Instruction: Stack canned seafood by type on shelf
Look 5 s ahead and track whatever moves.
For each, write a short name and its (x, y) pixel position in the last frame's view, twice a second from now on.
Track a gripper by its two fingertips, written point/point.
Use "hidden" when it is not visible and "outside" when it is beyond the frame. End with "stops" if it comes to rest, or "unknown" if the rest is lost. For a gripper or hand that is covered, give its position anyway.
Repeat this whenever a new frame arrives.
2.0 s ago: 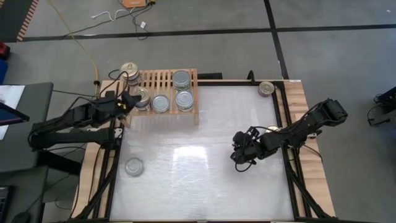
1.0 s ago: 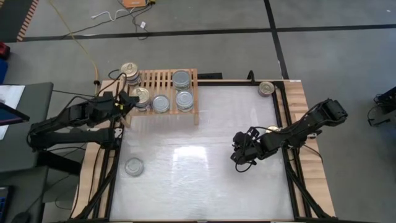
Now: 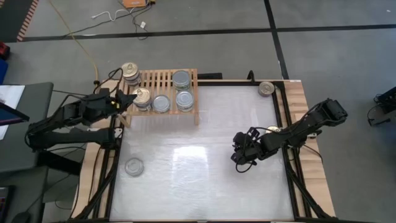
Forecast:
gold-lidded can: (142, 97) (145, 97) (145, 97) (145, 97) (142, 97) (133, 97) (127, 97) stops
blue-labelled can: (144, 103) (147, 102) (147, 102) (147, 102) (144, 102) (135, 102) (130, 102) stops
robot's left gripper: (134, 100)/(137, 95) (133, 97)/(138, 95) (143, 87)/(149, 88) (149, 91)/(155, 91) (142, 96)/(148, 96) (130, 97)/(136, 98) (124, 97)/(130, 97) (122, 93)/(128, 93) (124, 91)/(130, 90) (123, 90)/(129, 89) (138, 99)/(144, 100)

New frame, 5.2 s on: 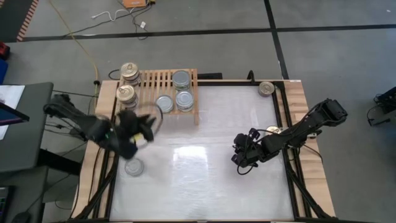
gold-lidded can: (273, 134) (273, 134) (273, 134) (273, 134) hidden hidden (273, 134) hidden hidden hidden (225, 154)
robot's left gripper: (151, 114)/(156, 117) (166, 149)/(171, 154) (171, 149)/(176, 153) (173, 144)/(178, 148) (175, 145)/(179, 150) (175, 146)/(179, 150) (175, 146)/(179, 150) (175, 147)/(179, 151) (166, 151)/(171, 154) (171, 151)/(175, 156) (177, 149)/(181, 153)
robot's right gripper: (233, 146)/(236, 141) (231, 146)/(235, 141) (230, 146)/(234, 141) (230, 146)/(234, 141) (252, 130)/(254, 129) (271, 124)/(271, 124) (272, 130)/(272, 130) (249, 139)/(249, 139) (212, 156)/(212, 156) (229, 148)/(229, 147) (244, 154)/(244, 154)

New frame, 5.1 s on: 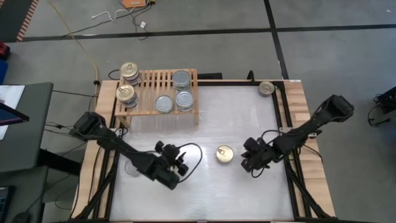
gold-lidded can: (225, 154) (219, 159) (213, 164) (209, 167) stops
robot's left gripper: (181, 148)/(185, 152) (193, 143)/(197, 146) (205, 144)/(209, 148) (193, 145)/(197, 149) (190, 151)/(194, 156) (191, 156)/(195, 160) (195, 162)/(198, 167) (194, 163)/(198, 167) (194, 164)/(197, 168) (195, 159)/(199, 162) (195, 157)/(199, 161)
robot's right gripper: (241, 156)/(241, 155) (223, 154)/(223, 154) (225, 153)/(226, 153) (226, 154)/(226, 153) (226, 155)/(227, 153) (224, 163)/(226, 158) (223, 163)/(225, 159) (228, 167)/(229, 165) (224, 176)/(225, 174) (227, 160)/(229, 158) (221, 168)/(224, 163)

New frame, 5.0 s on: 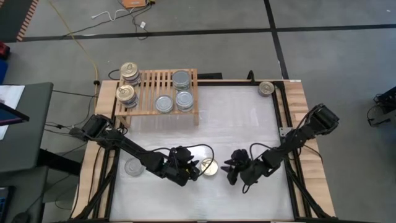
gold-lidded can: (209, 167) (208, 167) (206, 167) (205, 166) (206, 163) (212, 158) (219, 152) (220, 155) stops
robot's left gripper: (195, 157)/(199, 161) (195, 158)/(199, 161) (195, 157)/(199, 161) (194, 158)/(198, 162) (195, 154)/(199, 157) (196, 154)/(200, 155) (204, 156)/(208, 156) (208, 157)/(212, 158) stops
robot's right gripper: (221, 168)/(224, 163) (213, 166)/(218, 161) (210, 165)/(215, 160) (210, 163)/(213, 160) (211, 158)/(212, 156) (223, 147)/(225, 145) (224, 148)/(226, 147) (225, 150)/(226, 149) (225, 150)/(226, 150) (227, 151)/(227, 150) (230, 152)/(231, 152)

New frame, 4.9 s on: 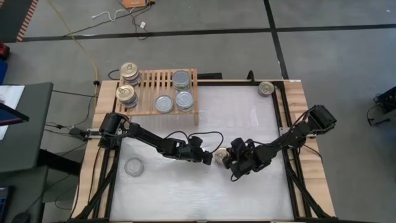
gold-lidded can: (222, 155) (223, 153) (224, 150) (225, 148) hidden hidden hidden (224, 146) hidden hidden hidden
robot's left gripper: (205, 155)/(212, 158) (213, 159)/(219, 160) (213, 154)/(219, 155) (212, 147)/(218, 151) (213, 146)/(221, 151) (217, 140)/(229, 146) (220, 143)/(232, 149) (218, 144)/(230, 150) (220, 138)/(226, 141) (238, 123)/(244, 126) (196, 107)/(202, 110)
robot's right gripper: (229, 151)/(230, 151) (231, 153)/(231, 152) (242, 154)/(242, 154) (251, 159)/(252, 159) (253, 157)/(253, 157) (253, 156)/(254, 156) (254, 155)/(254, 155) (254, 154)/(254, 154) (254, 155)/(254, 154) (254, 156)/(254, 156) (254, 160)/(254, 159)

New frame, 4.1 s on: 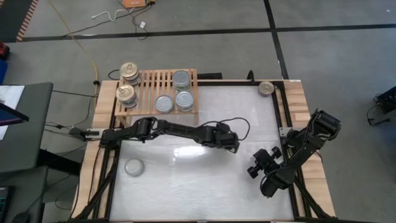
gold-lidded can: hidden hidden hidden hidden (153, 128) (147, 121) (147, 114) stops
robot's left gripper: (223, 139)/(228, 142) (233, 113)/(238, 116) (189, 109)/(196, 112) (168, 116)/(175, 118) (155, 123)/(157, 123) (151, 117)/(151, 115) (150, 111)/(149, 108) (148, 106)/(147, 102) stops
robot's right gripper: (254, 154)/(254, 154) (254, 157)/(254, 156) (253, 160)/(254, 160) (253, 160)/(253, 160) (251, 158)/(252, 157) (250, 157)/(250, 156) (248, 154)/(249, 154) (231, 152)/(231, 152) (201, 149)/(201, 149) (168, 134)/(168, 134) (160, 129)/(160, 128)

